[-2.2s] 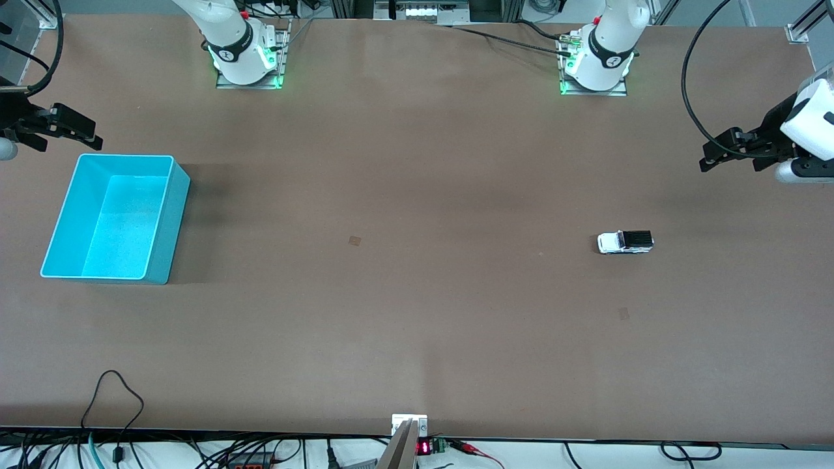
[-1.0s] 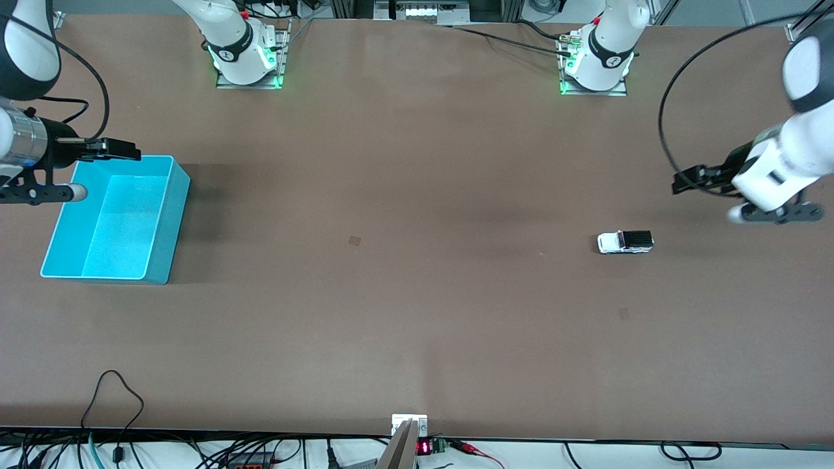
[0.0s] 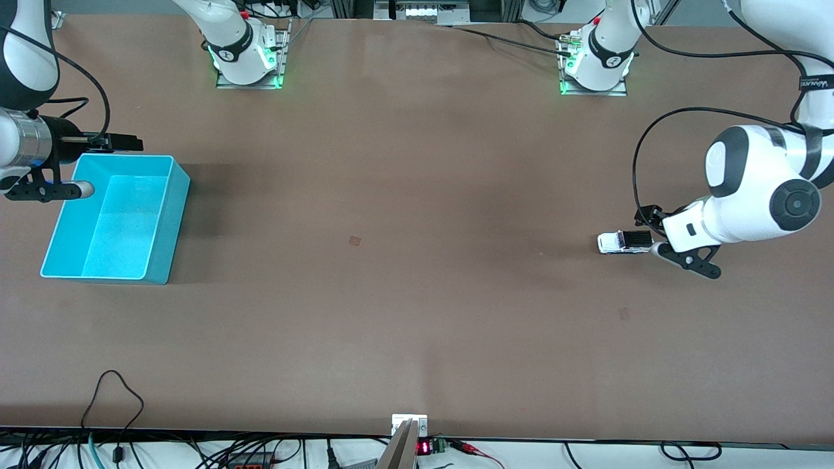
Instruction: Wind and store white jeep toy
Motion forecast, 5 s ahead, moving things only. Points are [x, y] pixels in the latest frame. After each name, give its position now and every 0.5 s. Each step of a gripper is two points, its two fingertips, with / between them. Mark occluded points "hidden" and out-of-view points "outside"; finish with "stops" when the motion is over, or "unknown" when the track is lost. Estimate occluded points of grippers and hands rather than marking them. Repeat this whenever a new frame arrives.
robot's left gripper: [639, 222]/[674, 238] [644, 224]/[665, 255] [635, 218]/[648, 251] [638, 226]/[643, 259] [632, 222]/[636, 255] [631, 222]/[635, 255] [631, 220]/[635, 252] stops

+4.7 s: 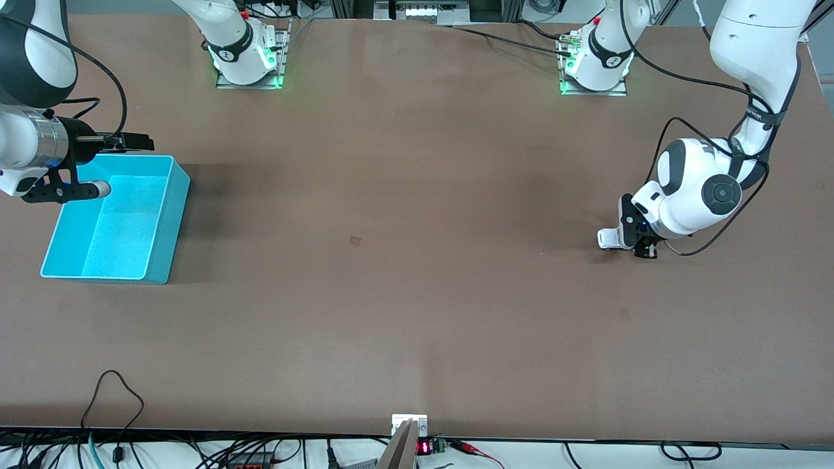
white jeep toy: [624, 238] [624, 238] [624, 238] [625, 238] [632, 238] [648, 238] [659, 238] [666, 238] [674, 238] [682, 237] [660, 239]
robot's left gripper: [629, 230]/[631, 248] [629, 230]/[631, 248] [630, 230]/[631, 248] [630, 230]/[632, 248] [636, 230]/[638, 248] [654, 229]/[657, 247] [662, 229]/[665, 246] [672, 228]/[675, 246] [686, 227]/[689, 245] [690, 227]/[694, 244] [685, 223]/[691, 256]

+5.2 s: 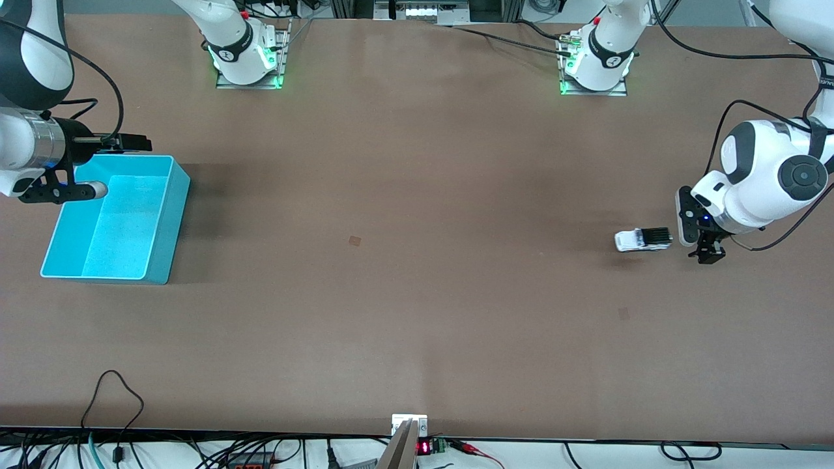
white jeep toy: [644, 240] [587, 244] [525, 247] [462, 251] [399, 254] [353, 256] [326, 258] stops
robot's left gripper: [688, 219]/[692, 254] [676, 223]/[678, 257] [654, 224]/[655, 259] [637, 226]/[641, 262] [623, 227]/[634, 263] [625, 238]/[653, 271] [626, 247]/[663, 275] [643, 247]/[689, 260] [685, 230]/[731, 229] [700, 204]/[748, 202] [707, 197]/[756, 195]
robot's right gripper: [105, 148]/[147, 146] [105, 148]/[147, 146] [105, 148]/[147, 146] [105, 148]/[148, 146] [106, 148]/[148, 146] [106, 148]/[148, 145] [106, 148]/[149, 145] [124, 165]/[165, 154] [176, 194]/[208, 167] [236, 214]/[255, 179] [290, 229]/[300, 195]

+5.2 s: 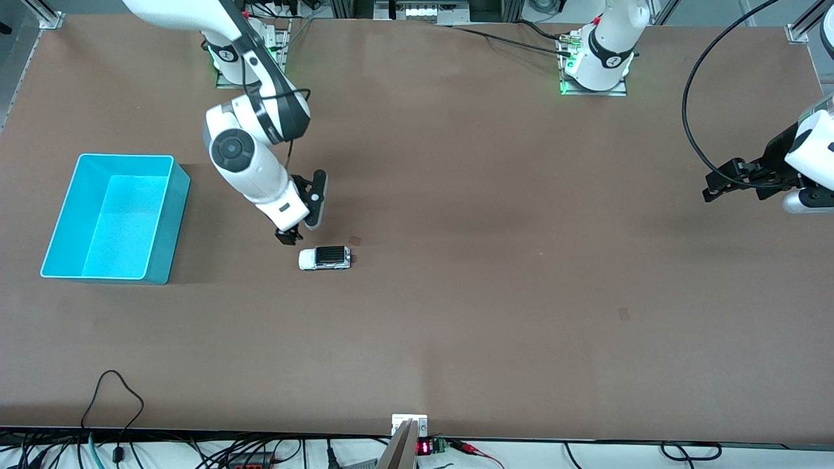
white jeep toy: [326, 258] [326, 258] [326, 258] [326, 258] [318, 262] [283, 263] [205, 243] [141, 220] [124, 206] [123, 200] [128, 198]
robot's right gripper: [297, 237]/[304, 204] [319, 262]/[320, 229] [324, 268]/[325, 235] [327, 268]/[328, 237] [328, 264]/[330, 247] [275, 279]/[285, 261] [189, 247]/[207, 234] [128, 222]/[149, 214] [115, 208]/[135, 205] [112, 205]/[132, 203] [119, 204]/[138, 204]

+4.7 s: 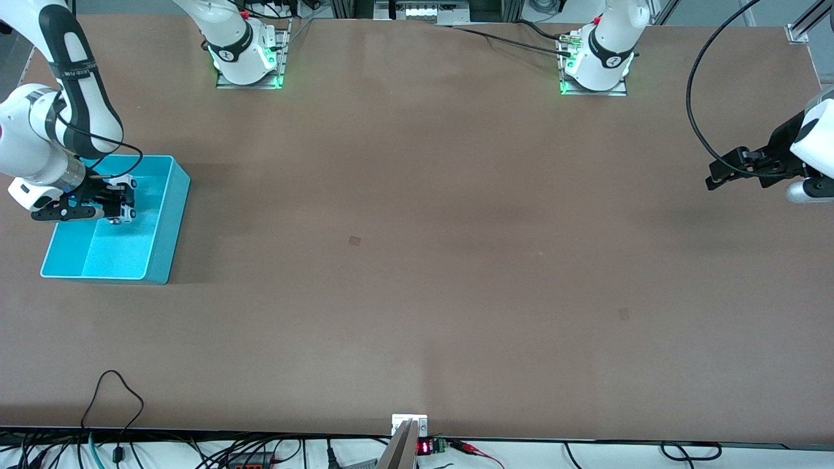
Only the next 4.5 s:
robot's right gripper: [111, 204]/[131, 203] [121, 203]/[140, 202] [125, 198]/[143, 198] [125, 199]/[144, 199] [118, 199]/[148, 199] [100, 207]/[136, 206] [71, 210]/[111, 208] [42, 201]/[88, 199] [51, 181]/[99, 181] [58, 163]/[106, 161]

